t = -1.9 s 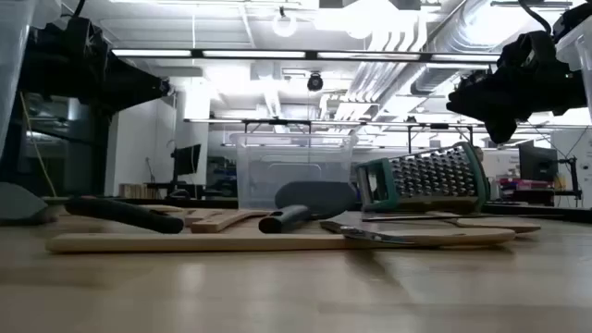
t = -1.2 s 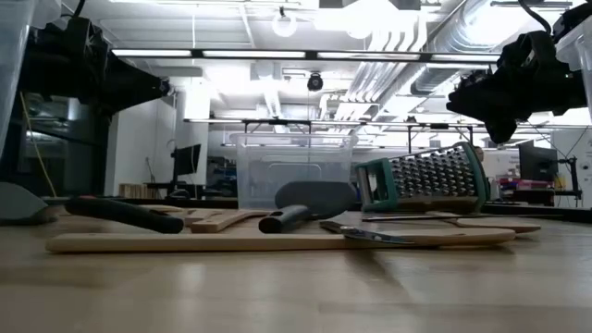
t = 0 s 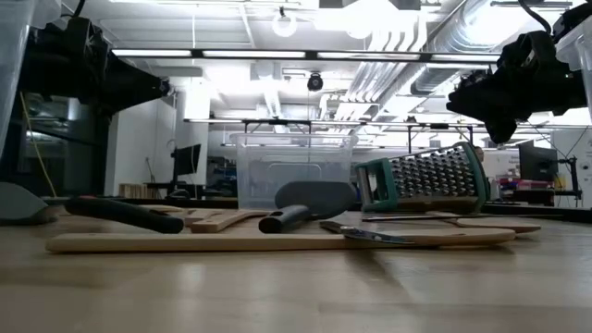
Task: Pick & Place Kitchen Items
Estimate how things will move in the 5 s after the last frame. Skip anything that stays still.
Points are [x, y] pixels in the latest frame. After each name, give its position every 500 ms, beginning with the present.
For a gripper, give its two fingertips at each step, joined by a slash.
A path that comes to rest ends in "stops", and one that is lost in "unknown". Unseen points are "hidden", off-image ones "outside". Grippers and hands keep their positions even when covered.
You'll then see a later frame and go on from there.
robot's right gripper: [448, 100]/[446, 108] [448, 100]/[446, 108] [448, 100]/[446, 108] [448, 100]/[446, 108] [449, 98]/[449, 108] [439, 105]/[442, 116] [430, 120]/[433, 140] [436, 167]/[438, 179] [435, 199]/[438, 201] [437, 219]/[440, 218] [438, 221]/[440, 220]

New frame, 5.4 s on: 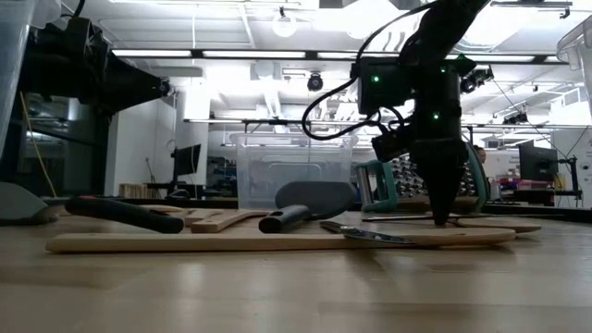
silver table knife: [453, 217] [453, 217] [452, 210] [438, 173] [410, 117] [354, 80] [308, 65] [305, 103] [302, 137] [302, 153] hidden
robot's right gripper: [443, 231]/[443, 230] [443, 232]/[443, 232] [438, 221]/[438, 221] [423, 179]/[424, 180] [387, 112]/[387, 114] [343, 57]/[344, 58] [303, 67]/[304, 68] [289, 105]/[290, 106] [298, 132]/[299, 132] [301, 148]/[302, 148] [300, 156]/[303, 156]

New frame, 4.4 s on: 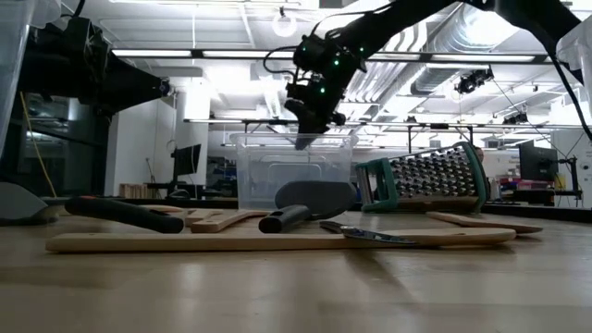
robot's right gripper: [300, 146]/[301, 146] [301, 156]/[303, 156] [300, 154]/[303, 154] [299, 116]/[305, 120] [325, 106]/[314, 111] [366, 84]/[338, 89] [380, 123]/[342, 120] [367, 170]/[329, 159] [348, 211]/[314, 202] [353, 229]/[325, 222] [373, 252]/[343, 247]

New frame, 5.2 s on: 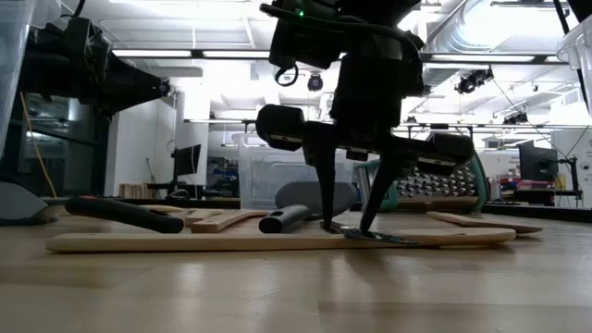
silver table knife: [365, 233] [356, 232] [345, 232] [338, 232] [329, 213] [319, 147] [316, 70] [320, 49] [312, 46] [300, 50] [303, 84]
robot's right gripper: [378, 257]/[347, 252] [375, 260]/[367, 259] [373, 259]/[365, 259] [358, 245]/[351, 244] [350, 225]/[344, 225] [348, 161]/[342, 161] [339, 79]/[335, 80] [338, 61]/[335, 63] [326, 50]/[325, 52] [303, 53]/[303, 54] [304, 85]/[305, 85]

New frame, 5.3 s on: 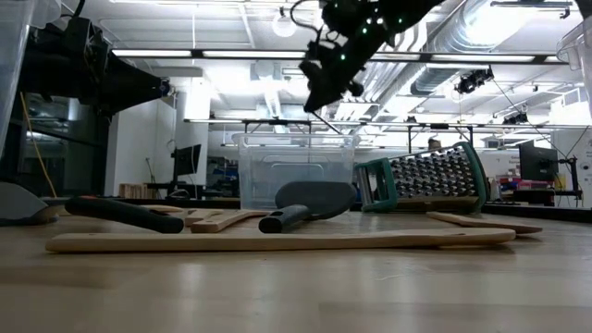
silver table knife: [307, 109] [311, 129] [315, 150] [286, 167] [271, 174] stops
robot's right gripper: [307, 109]/[309, 109] [309, 134]/[311, 134] [310, 150]/[312, 151] [310, 150]/[312, 151] [308, 137]/[311, 139] [301, 125]/[306, 130] [301, 78]/[304, 89] [336, 41]/[332, 54] [377, 24]/[367, 43] [384, 28]/[374, 53] [345, 44]/[346, 73]

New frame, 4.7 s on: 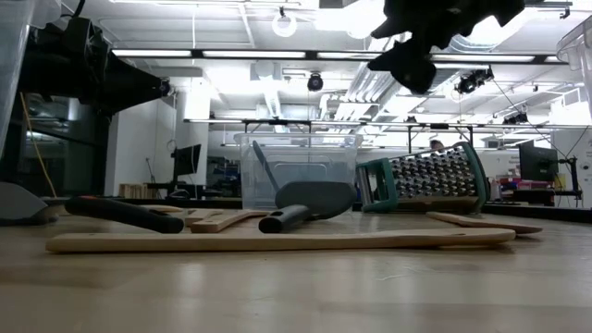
robot's right gripper: [371, 37]/[367, 65] [330, 56]/[334, 84] [295, 110]/[314, 131] [303, 151]/[328, 166] [290, 160]/[317, 171] [289, 178]/[318, 188] [285, 198]/[315, 207] [284, 209]/[313, 218] [294, 213]/[308, 217] [296, 216]/[307, 218] [294, 206]/[304, 210]

